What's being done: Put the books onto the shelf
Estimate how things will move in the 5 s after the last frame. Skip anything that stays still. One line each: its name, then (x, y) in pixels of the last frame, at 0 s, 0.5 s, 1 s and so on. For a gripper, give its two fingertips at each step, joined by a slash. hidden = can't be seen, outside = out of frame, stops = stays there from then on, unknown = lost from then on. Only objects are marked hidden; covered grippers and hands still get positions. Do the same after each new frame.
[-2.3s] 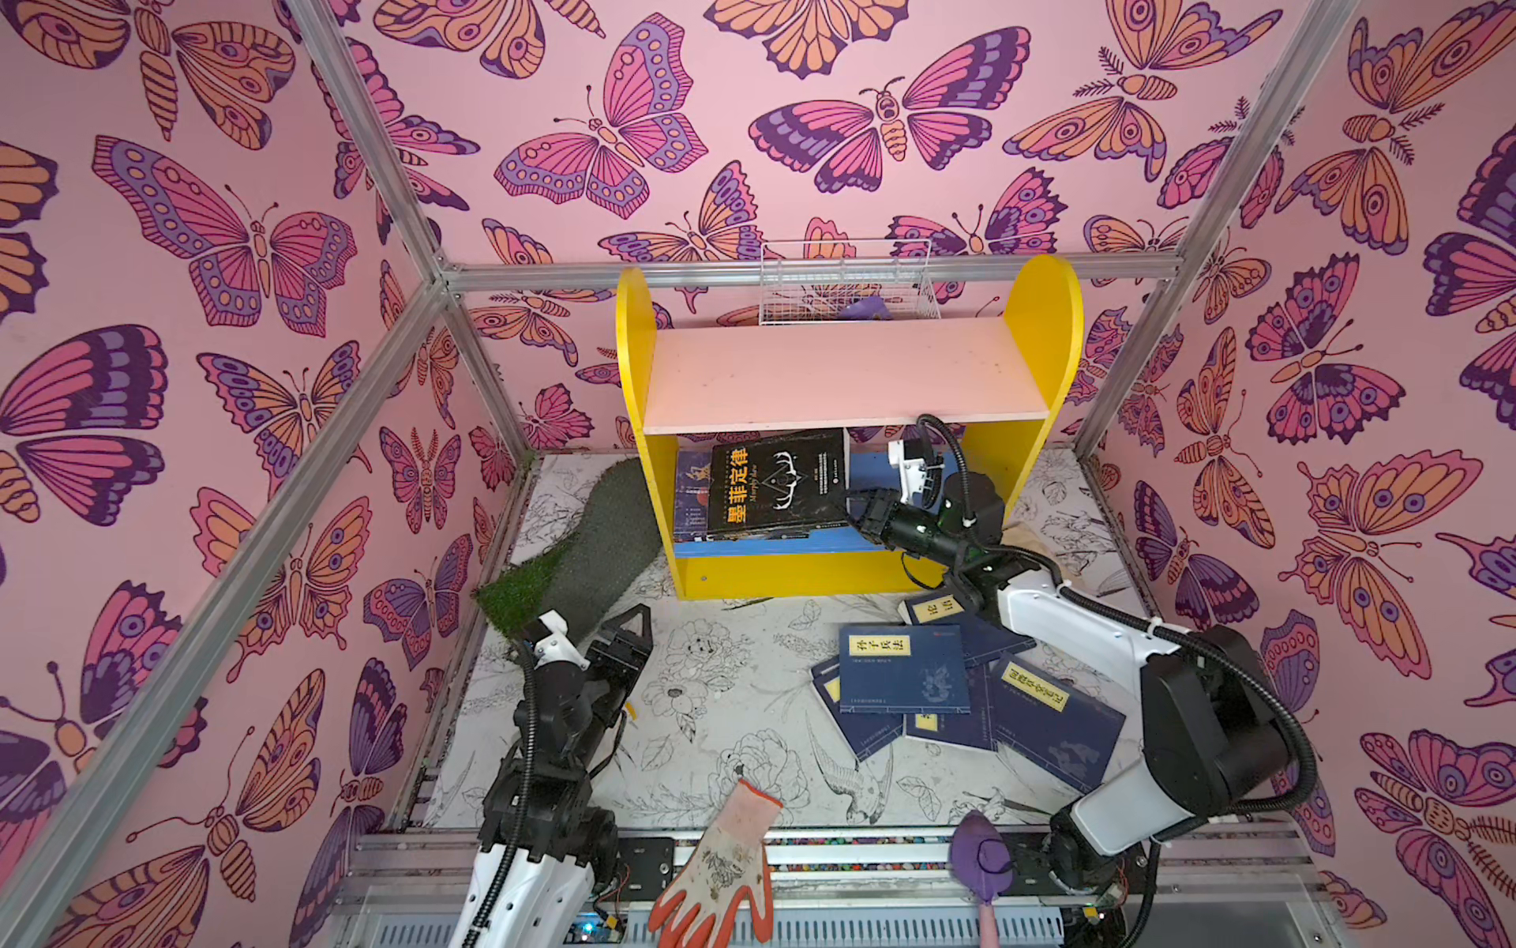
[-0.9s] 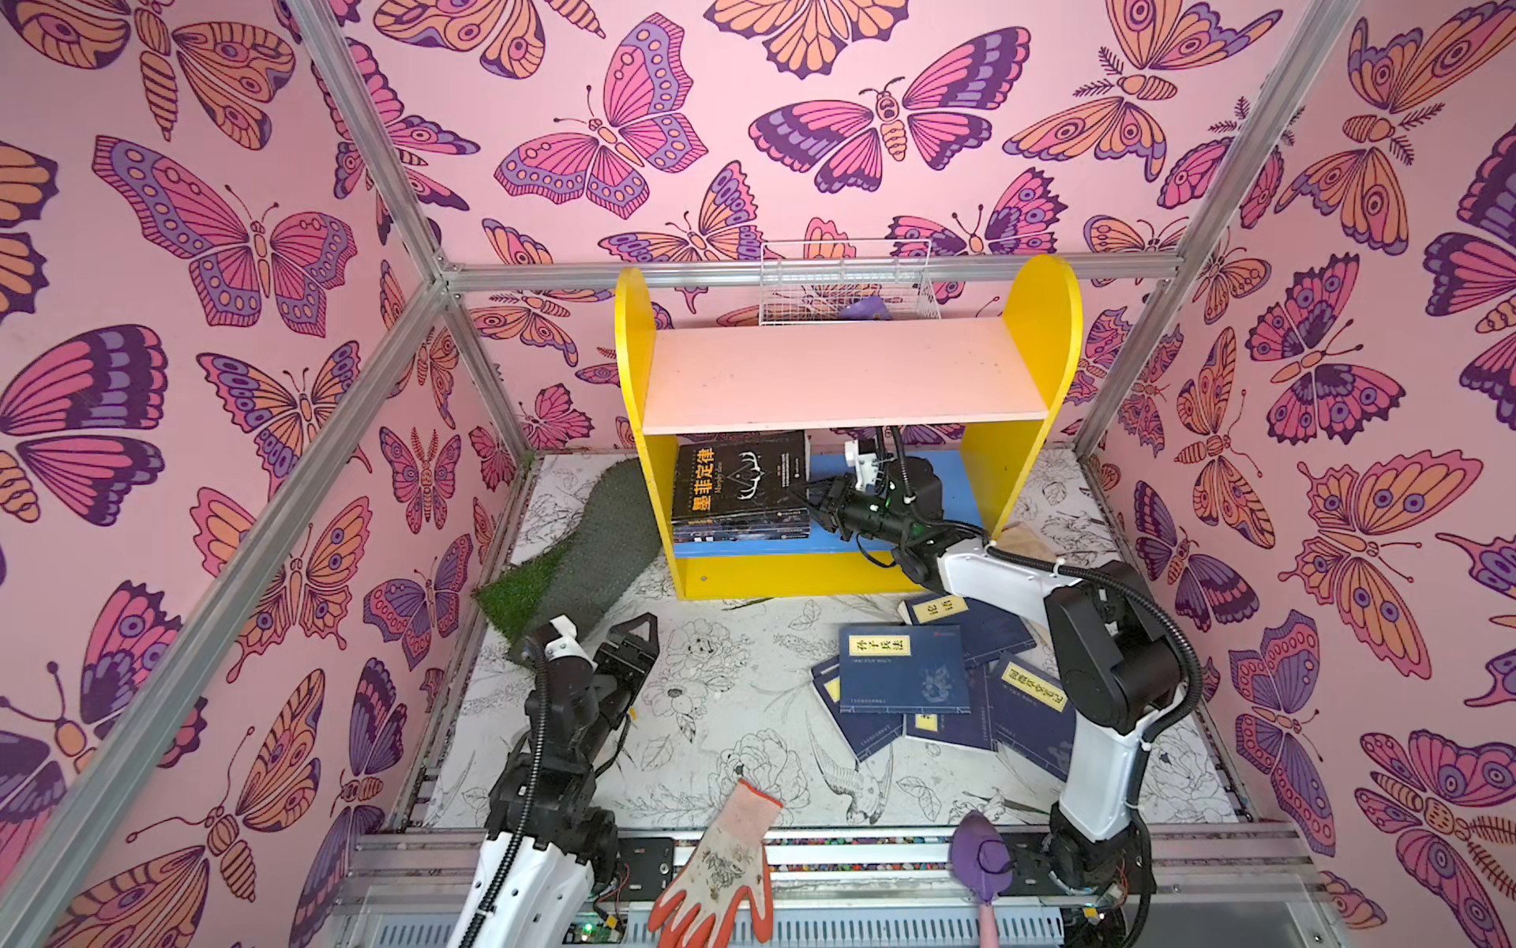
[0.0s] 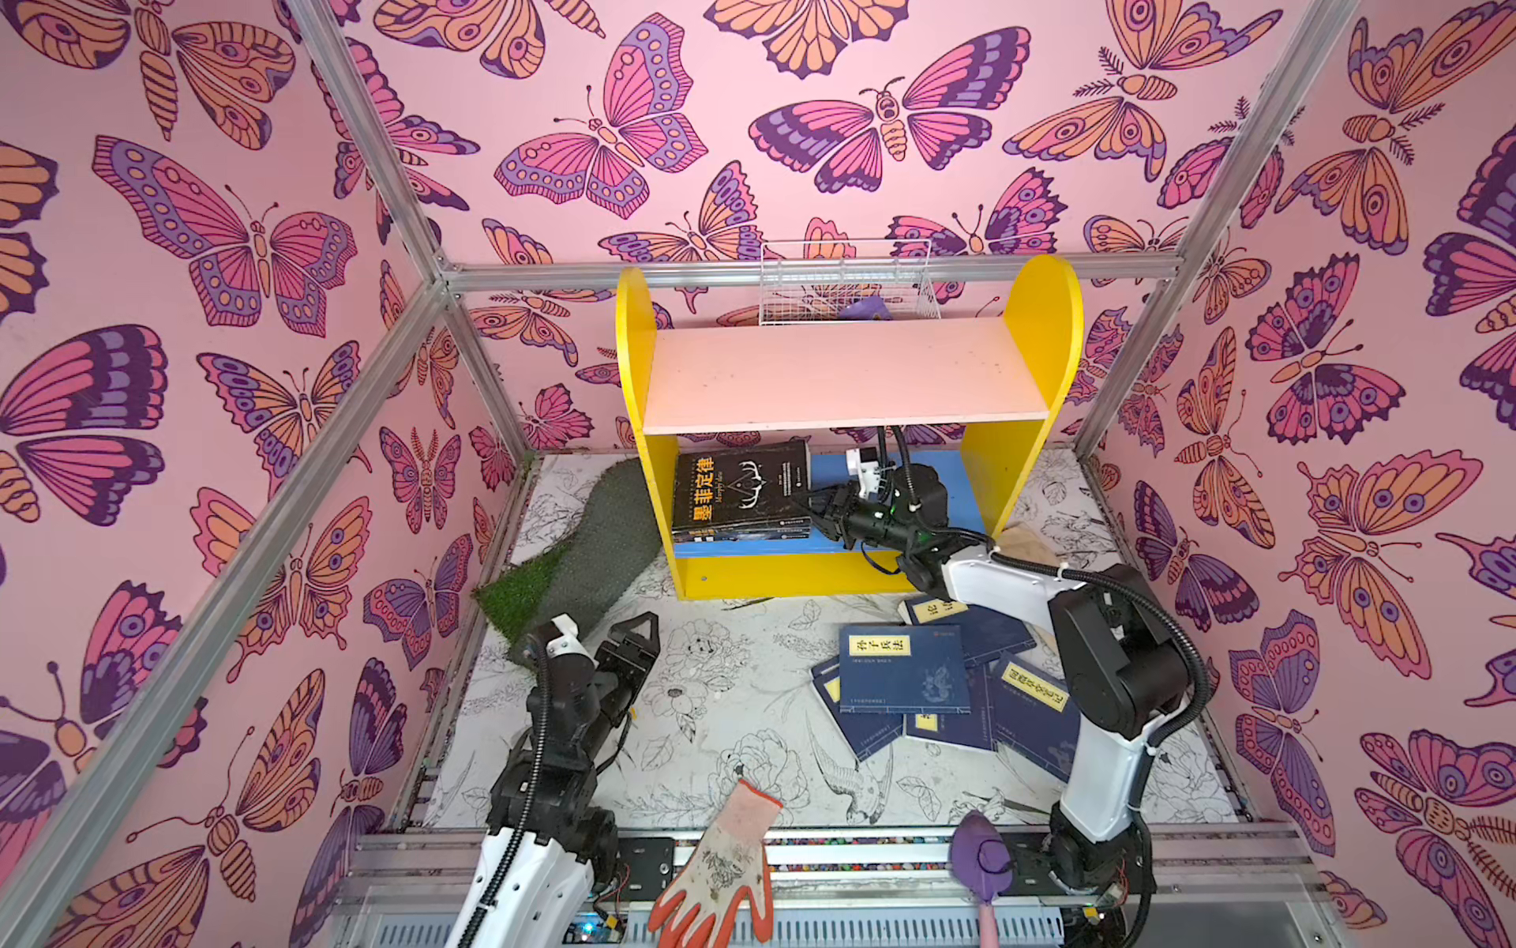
left gripper: (649, 611)/(659, 616) (649, 611)/(659, 616) (651, 611)/(660, 616) (653, 611)/(662, 616) (655, 611)/(665, 616) (656, 611)/(666, 616) (659, 611)/(666, 619) (661, 611)/(668, 619) (661, 615)/(668, 622) (666, 616)/(673, 623) (688, 619)/(694, 628)
right gripper: (793, 495)/(793, 505) (791, 495)/(793, 510) (802, 501)/(802, 522) (794, 526)/(799, 544) (784, 538)/(793, 552) (782, 536)/(791, 550) (784, 531)/(793, 543) (779, 533)/(789, 545) (781, 530)/(791, 542) (775, 532)/(785, 544) (782, 540)/(791, 555)

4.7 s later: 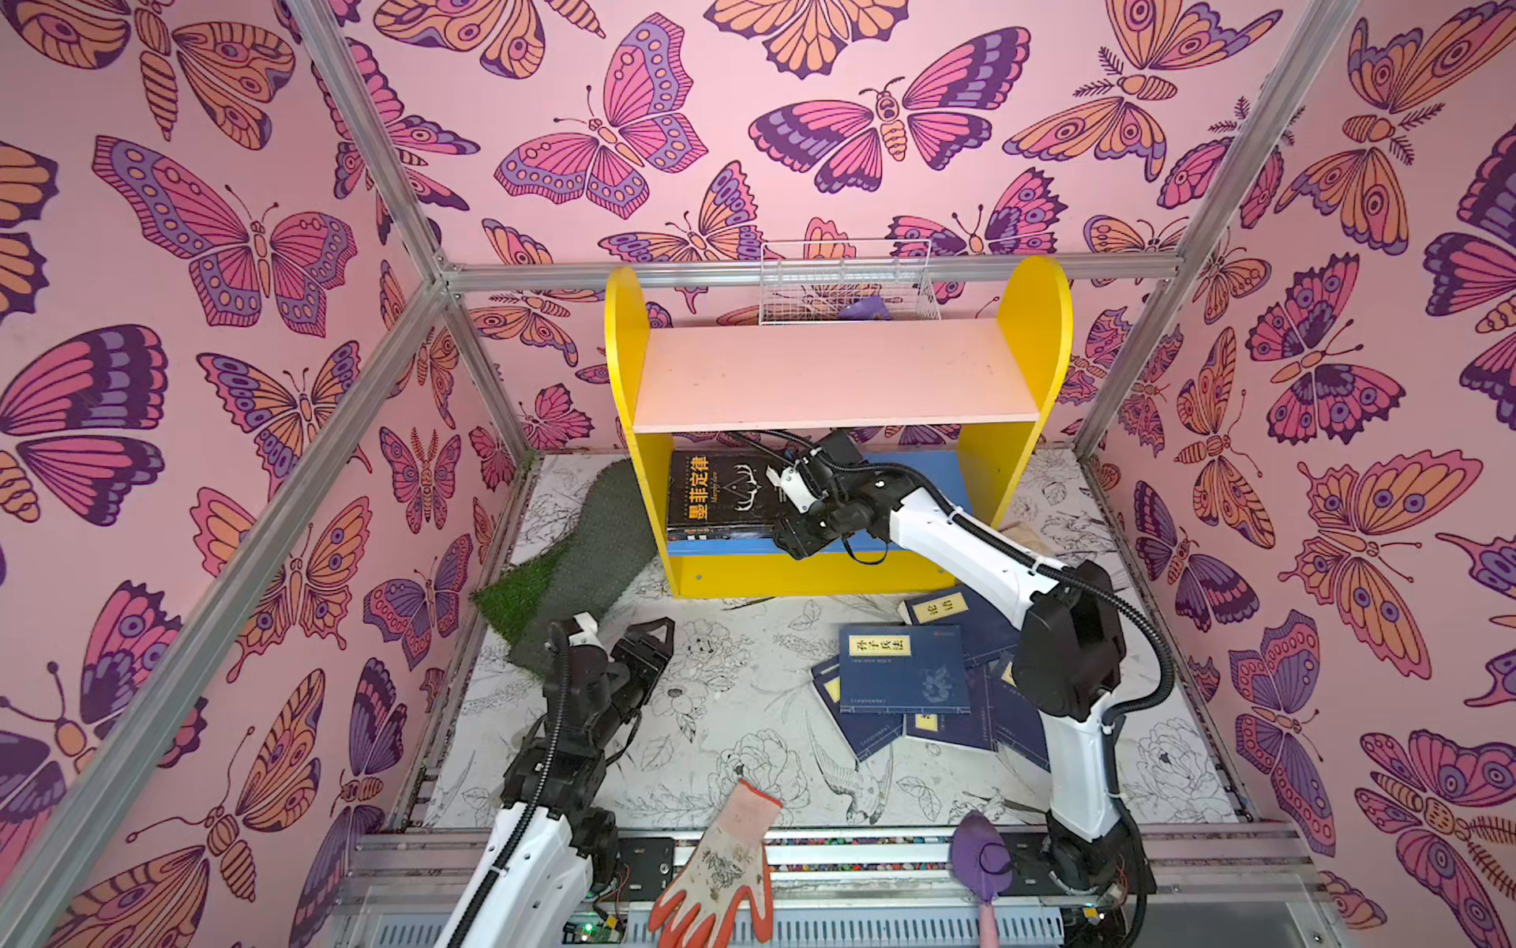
blue book with yellow label: (902, 668) (902, 668) (902, 668) (900, 667) (883, 658) (869, 639) (861, 600) (853, 562) (849, 546) (849, 538) (851, 531)
left gripper: (668, 616)/(675, 623) (699, 621)/(704, 630) (786, 635)/(788, 645) (845, 652)/(841, 666) (844, 652)/(841, 664) (837, 642)/(836, 653) (820, 614)/(820, 623) (802, 585)/(804, 592) (802, 576)/(807, 583) stops
right gripper: (772, 533)/(782, 545) (787, 543)/(796, 559) (899, 600)/(903, 621) (932, 671)/(934, 685) (921, 658)/(924, 669) (913, 638)/(915, 647) (908, 602)/(909, 610) (903, 566)/(903, 574) (902, 559)/(902, 566) (904, 552)/(903, 560) (906, 545)/(904, 554)

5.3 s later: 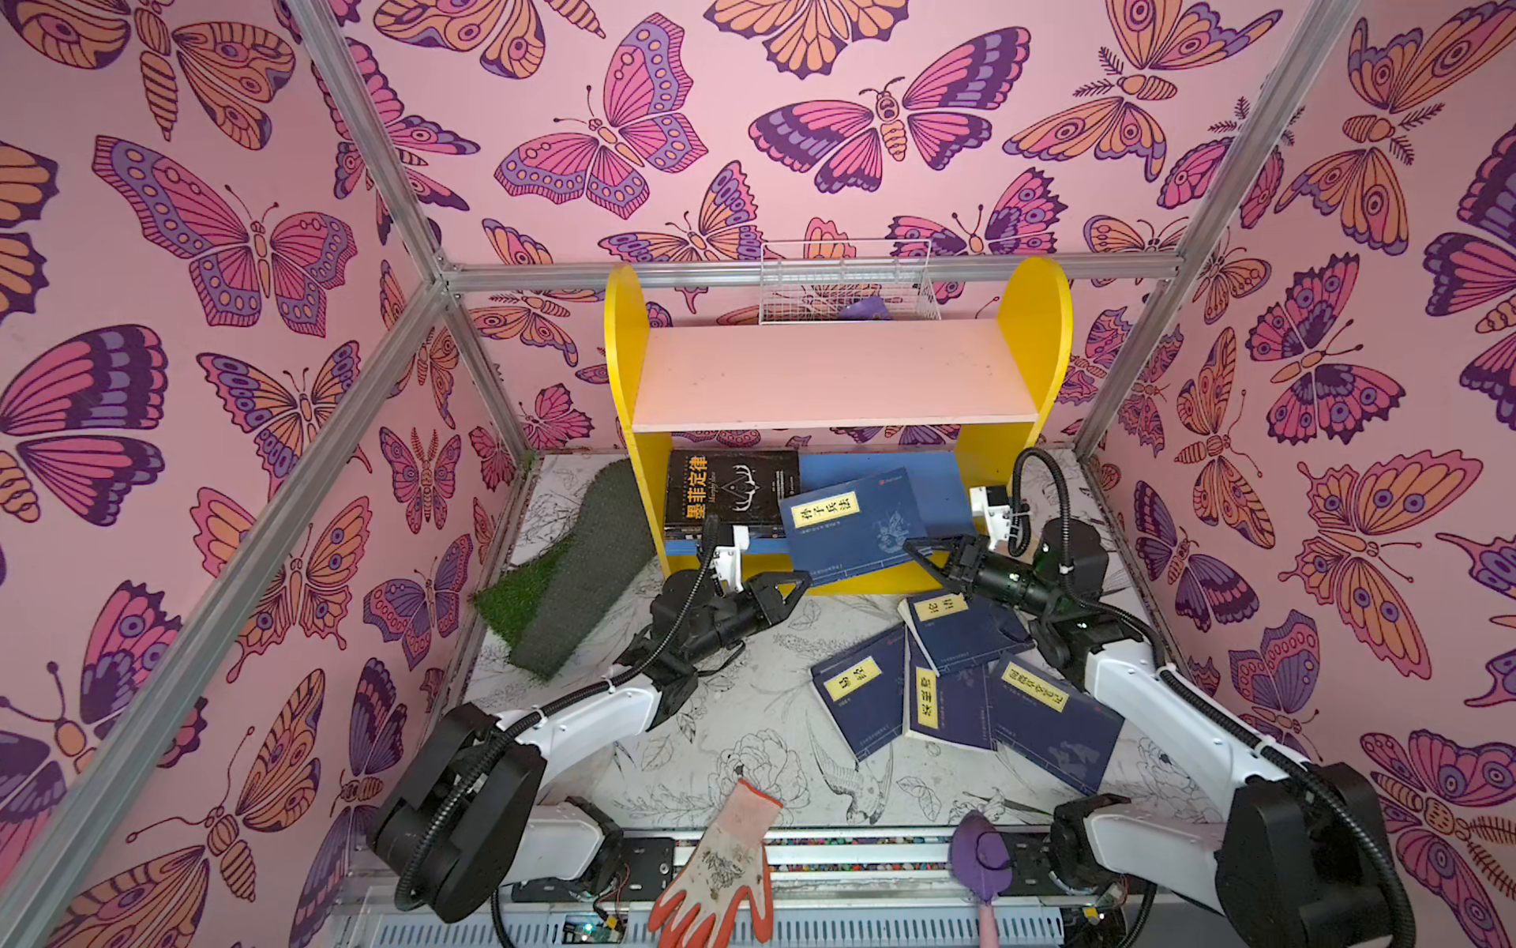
blue book with yellow label: (853, 526) (876, 502) (907, 486) (912, 492) stops
left gripper: (805, 571)/(810, 578) (832, 541)/(837, 548) (865, 512)/(869, 519) (876, 518)/(878, 529) (884, 520)/(885, 538) (892, 523)/(893, 546) (906, 555)/(904, 580) (923, 606)/(919, 630) (926, 617)/(922, 638) stops
right gripper: (907, 540)/(905, 550) (956, 551)/(956, 563) (990, 576)/(993, 590) (992, 581)/(994, 595) (991, 585)/(992, 600) (990, 589)/(991, 605) (985, 602)/(985, 618) (975, 622)/(975, 636) (978, 621)/(978, 635) (983, 616)/(983, 629) (989, 610)/(989, 622)

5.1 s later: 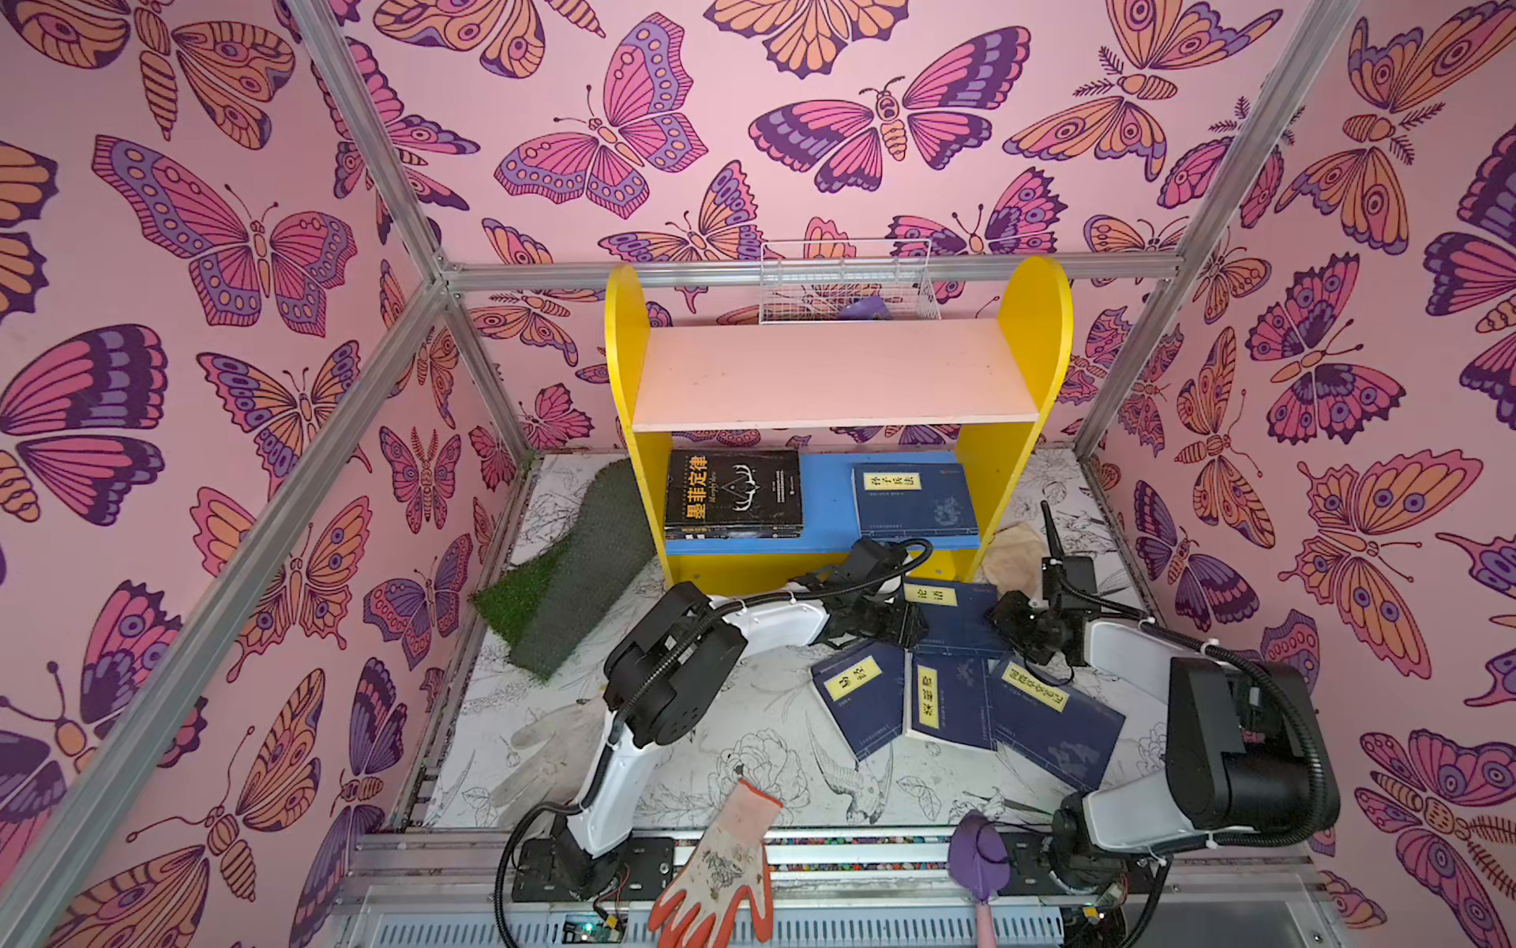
blue book with yellow label: (955, 619) (943, 623) (932, 614) (923, 555) (914, 495) stops
left gripper: (926, 619)/(924, 633) (909, 621)/(907, 633) (893, 613)/(891, 622) (884, 559)/(883, 568) (874, 505)/(874, 514) (879, 496)/(879, 506) (880, 494)/(880, 504) (883, 491)/(883, 505) (886, 490)/(886, 511) (888, 506)/(887, 532) (898, 572)/(894, 597)

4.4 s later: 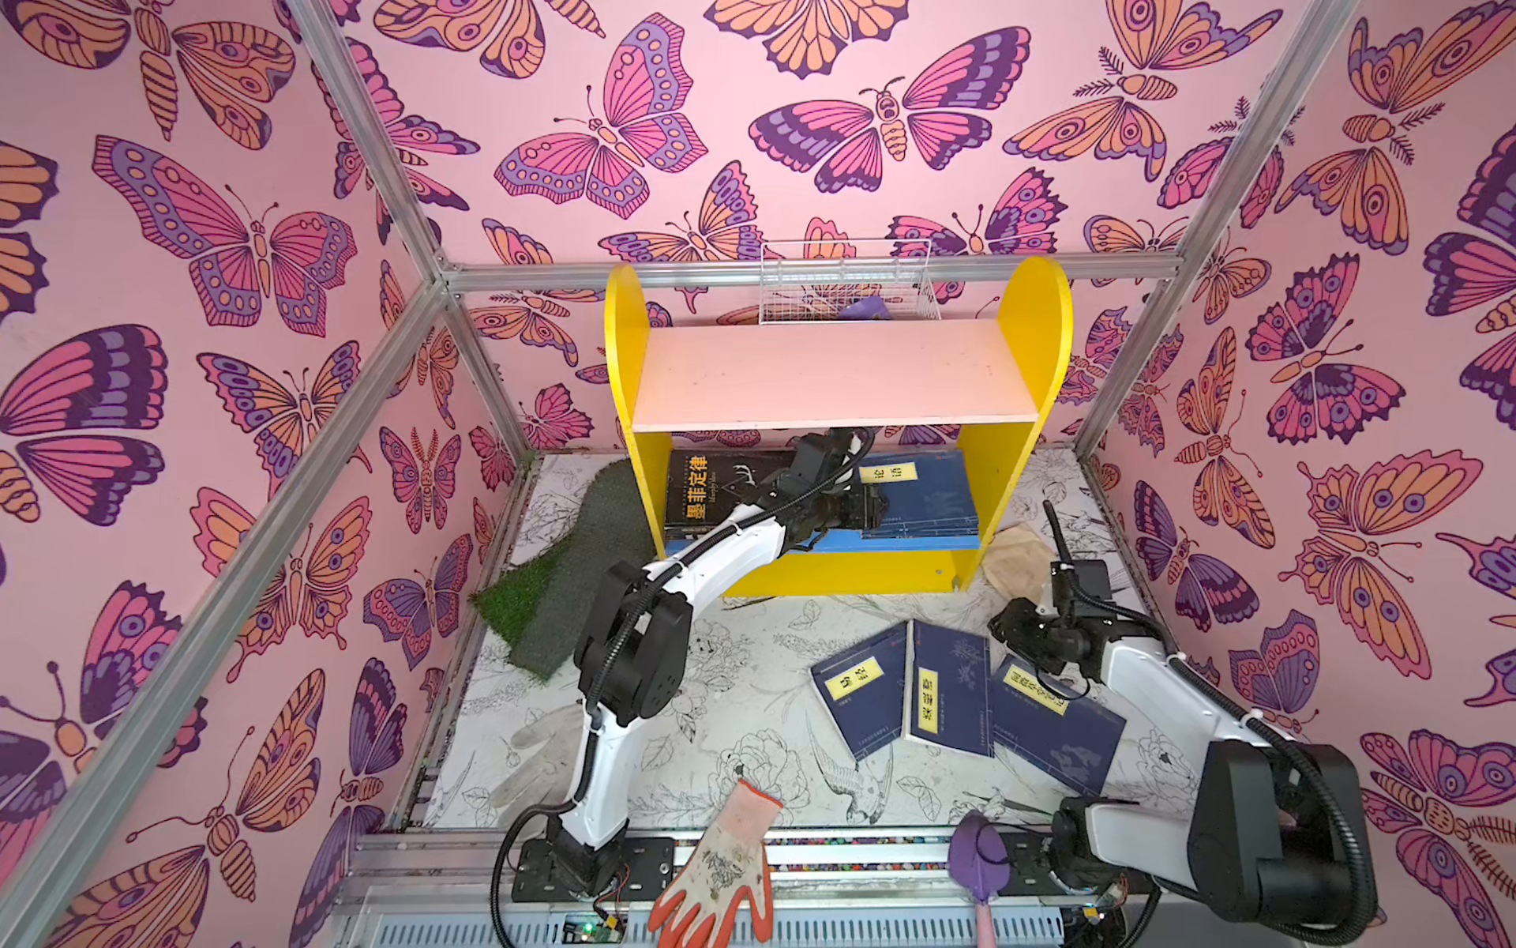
navy book with yellow label: (950, 687) (950, 687) (950, 687) (947, 689) (938, 689) (928, 666) (928, 599) (917, 545) (889, 531) (868, 537) (871, 563)
left gripper: (886, 493)/(886, 519) (896, 559)/(892, 584) (906, 624)/(899, 648) (913, 665)/(904, 686) (912, 664)/(905, 682) (887, 639)/(885, 658) (864, 595)/(869, 611) (881, 576)/(884, 585) (883, 568)/(886, 577) (852, 567)/(855, 574) (850, 587)/(853, 594)
right gripper: (990, 616)/(990, 630) (979, 632)/(979, 644) (968, 647)/(968, 658) (959, 656)/(959, 666) (946, 654)/(947, 663) (933, 629)/(935, 638) (942, 565)/(940, 572) (938, 513)/(933, 520) (919, 503)/(914, 511) (935, 536)/(930, 545) (941, 536)/(937, 545)

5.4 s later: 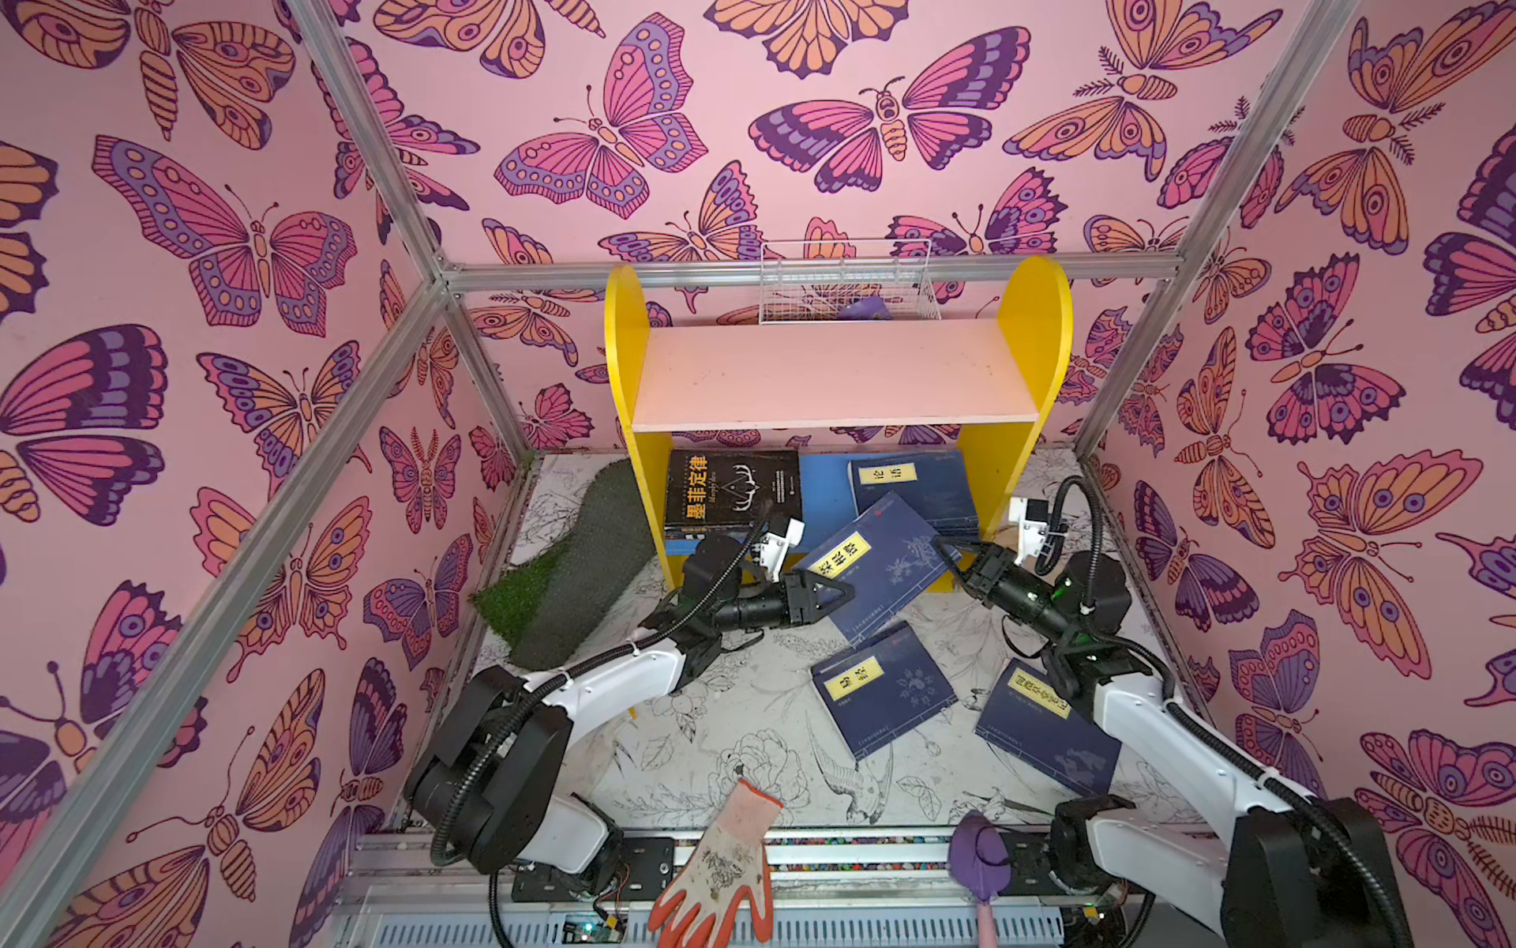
navy book with yellow label: (869, 569) (898, 531) (897, 530) (895, 534) (902, 497) (911, 477) (916, 483) stops
left gripper: (850, 585)/(853, 592) (839, 579)/(842, 590) (845, 570)/(849, 587) (857, 568)/(860, 580) (866, 526)/(869, 533) (875, 500)/(877, 507) (883, 501)/(883, 508) stops
right gripper: (936, 536)/(933, 543) (960, 518)/(958, 525) (960, 515)/(958, 522) (959, 519)/(957, 527) (971, 546)/(965, 555) (976, 567)/(969, 576) (973, 573)/(966, 583) stops

